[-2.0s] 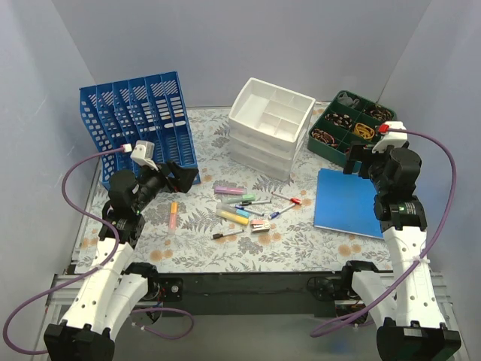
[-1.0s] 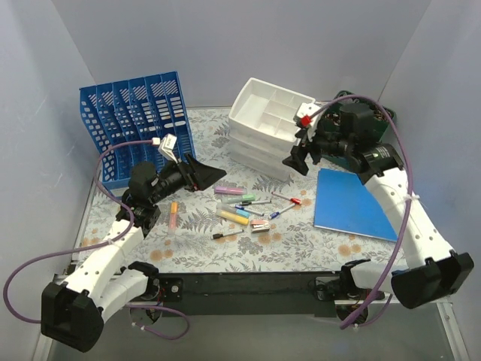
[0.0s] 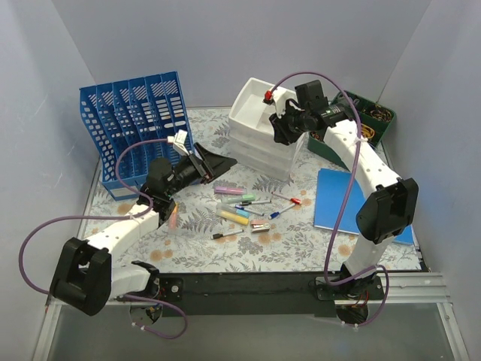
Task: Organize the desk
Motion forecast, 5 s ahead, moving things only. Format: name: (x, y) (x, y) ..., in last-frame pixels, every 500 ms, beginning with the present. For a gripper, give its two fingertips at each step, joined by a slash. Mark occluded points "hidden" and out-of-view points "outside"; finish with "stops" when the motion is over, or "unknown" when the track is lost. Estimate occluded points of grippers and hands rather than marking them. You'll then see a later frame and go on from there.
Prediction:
robot's left gripper: (230, 167)/(236, 160) (241, 165)/(244, 155) (256, 153)/(259, 145) (263, 143)/(265, 137) (263, 142)/(264, 138) (256, 155)/(257, 152) (256, 150)/(256, 147) (257, 143)/(258, 140) (259, 139)/(260, 136) (260, 139)/(260, 138) (253, 145)/(253, 143)

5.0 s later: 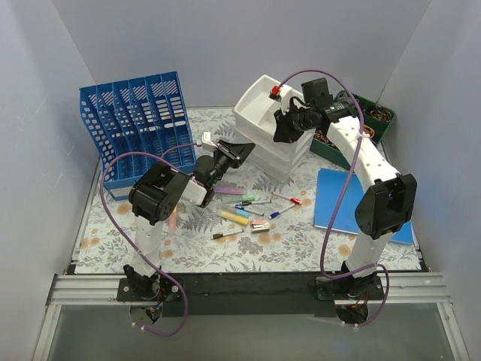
robot's left gripper: (253, 145)/(253, 143) (254, 139)/(255, 136) (256, 136)/(257, 132) (260, 139)/(261, 135) (262, 137)/(263, 133) (263, 136)/(263, 134) (261, 138)/(261, 135) (257, 139)/(258, 137) (259, 134)/(260, 131) stops

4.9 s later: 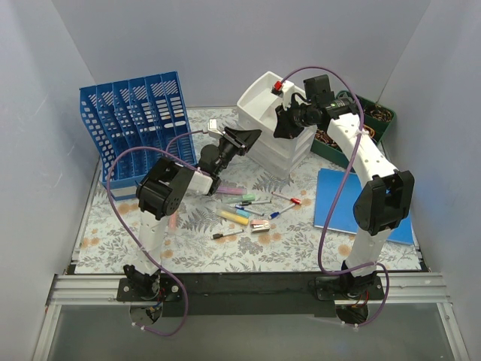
clear plastic drawer: (277, 122) (276, 124) (270, 130) (263, 135) (260, 138) (262, 138) stops
robot's left gripper: (260, 133)/(261, 130) (258, 135)/(259, 133) (250, 141)/(251, 139) (240, 147)/(241, 145) (234, 147)/(235, 145) (221, 159)/(222, 154) (208, 150)/(217, 152) (193, 160)/(213, 165) (181, 173)/(204, 181) (178, 173)/(201, 181) (177, 173)/(201, 181)
robot's right gripper: (275, 135)/(276, 134) (276, 135)/(277, 134) (276, 135)/(277, 134) (276, 135)/(277, 134) (275, 135)/(276, 134) (273, 137)/(278, 132) (276, 141)/(286, 129) (273, 168)/(276, 146) (262, 224)/(254, 205) (260, 230)/(254, 215) (260, 232)/(255, 217)

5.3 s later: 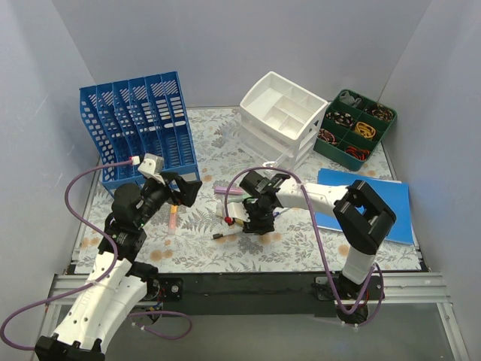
clear plastic drawer: (265, 136) (265, 136) (265, 136) (265, 136) (265, 136) (265, 136) (265, 136) (266, 136) (268, 134) (273, 128) (276, 123)
small pink stapler: (260, 228) (261, 225) (261, 144) hidden hidden (244, 140) (244, 140) (245, 139) (247, 137) (252, 132) (255, 129)
robot's left gripper: (177, 173)/(201, 181) (177, 173)/(201, 181) (178, 173)/(201, 181) (178, 173)/(201, 181) (178, 174)/(202, 181) (179, 174)/(202, 182) (200, 176)/(216, 180) (227, 177)/(233, 176) (243, 158)/(247, 156) (255, 147)/(257, 146) (264, 136)/(267, 135)
robot's right gripper: (261, 234)/(257, 222) (260, 229)/(258, 220) (259, 145)/(261, 134) (256, 142)/(260, 134) (256, 142)/(261, 132) (256, 144)/(262, 133) (269, 134)/(275, 126) (280, 132)/(285, 126) (280, 135)/(282, 133) (278, 134)/(279, 133) (276, 134)/(277, 133)

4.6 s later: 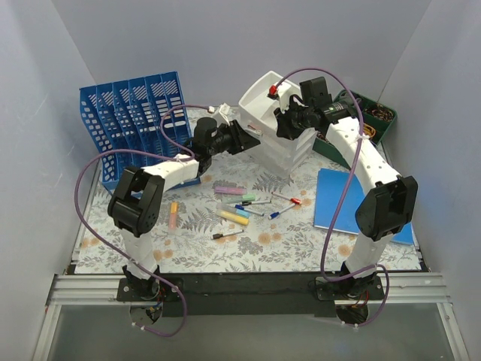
white drawer organizer: (279, 124) (277, 125) (276, 125) (275, 125) (274, 125) (274, 125) (274, 125) (273, 125) (270, 126) stops
clear plastic drawer: (276, 135) (275, 135) (273, 135) (272, 135) (272, 135) (271, 135) (271, 135) (271, 135) (268, 136) stops
robot's left gripper: (257, 143)/(260, 142) (264, 136)/(267, 135) (250, 150)/(258, 146) (251, 156)/(258, 147) (255, 156)/(261, 146) (257, 148)/(261, 140) (259, 148)/(262, 142) (260, 147)/(261, 142) (258, 150)/(259, 145) stops

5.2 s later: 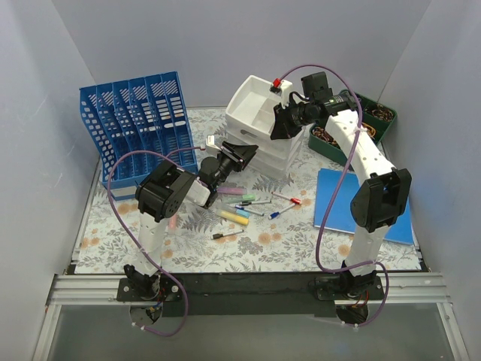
white drawer organizer: (268, 126) (267, 127) (264, 127) (269, 121) (277, 114) stops
clear plastic drawer: (267, 123) (266, 124) (264, 124) (269, 118) (277, 111) stops
clear plastic drawer: (265, 137) (264, 137) (262, 138) (265, 134) (271, 128) (271, 128) (271, 128) (271, 128) (271, 128) (263, 138) (261, 140)
small pink stapler: (248, 134) (247, 134) (246, 135) (250, 128) (256, 119) stops
robot's left gripper: (256, 151)/(258, 147) (256, 151)/(258, 146) (254, 153)/(256, 148) (254, 159)/(255, 155) (251, 166)/(253, 159) (246, 147)/(251, 137) (242, 142)/(253, 128) (247, 145)/(257, 132) (251, 142)/(254, 140) (241, 153)/(244, 150) (234, 159)/(250, 143)
robot's right gripper: (272, 136)/(273, 136) (273, 135)/(274, 135) (272, 134)/(273, 134) (275, 126)/(276, 126) (278, 121)/(279, 121) stops

